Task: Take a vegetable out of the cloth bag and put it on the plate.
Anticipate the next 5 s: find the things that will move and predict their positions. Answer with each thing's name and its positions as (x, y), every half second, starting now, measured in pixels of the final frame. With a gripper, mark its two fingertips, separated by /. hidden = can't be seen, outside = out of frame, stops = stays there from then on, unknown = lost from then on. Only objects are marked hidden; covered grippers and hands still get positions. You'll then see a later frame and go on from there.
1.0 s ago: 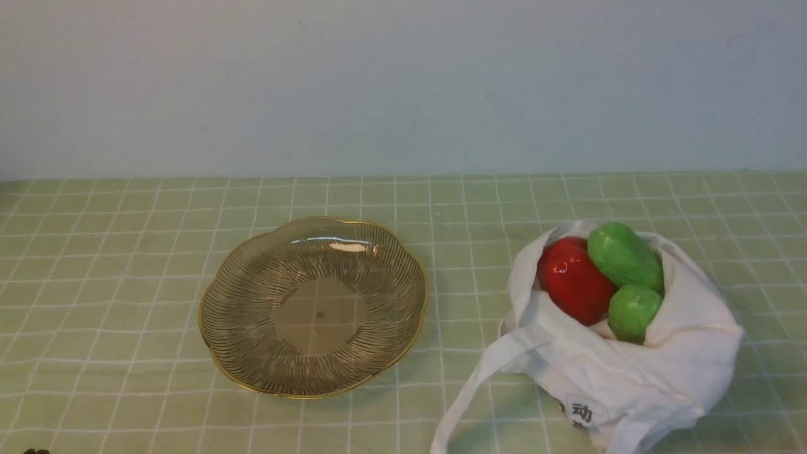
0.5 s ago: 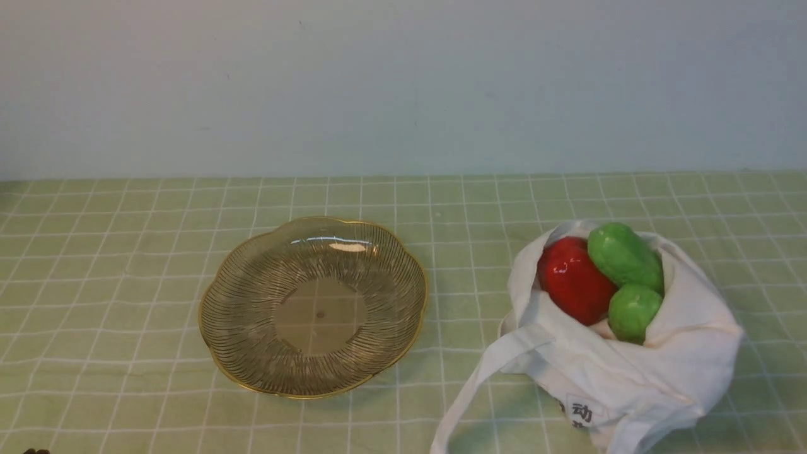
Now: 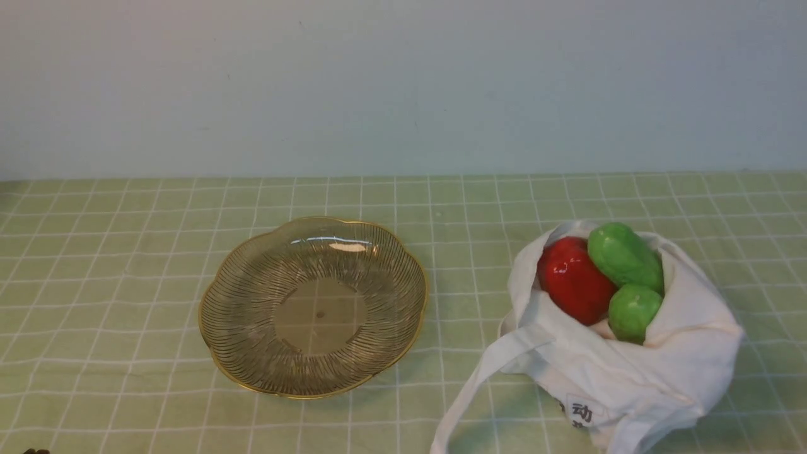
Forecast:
long green gourd: (627, 259) (627, 259) (627, 259) (627, 259) (627, 259) (627, 259) (644, 221) (536, 244) (398, 282) (336, 330) (355, 319)
robot's right gripper: outside outside outside outside (625, 214)/(648, 208) (582, 250)/(636, 222) (600, 216)/(642, 197) (430, 133)/(471, 116) (315, 257)/(350, 242) (301, 271)/(354, 256) (452, 102)/(486, 95)

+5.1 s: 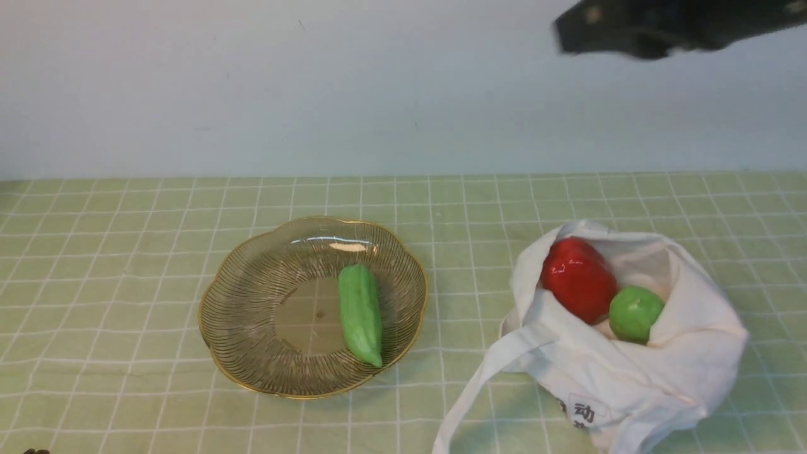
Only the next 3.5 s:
robot's right gripper: (577, 27)/(590, 24) outside outside outside outside stops

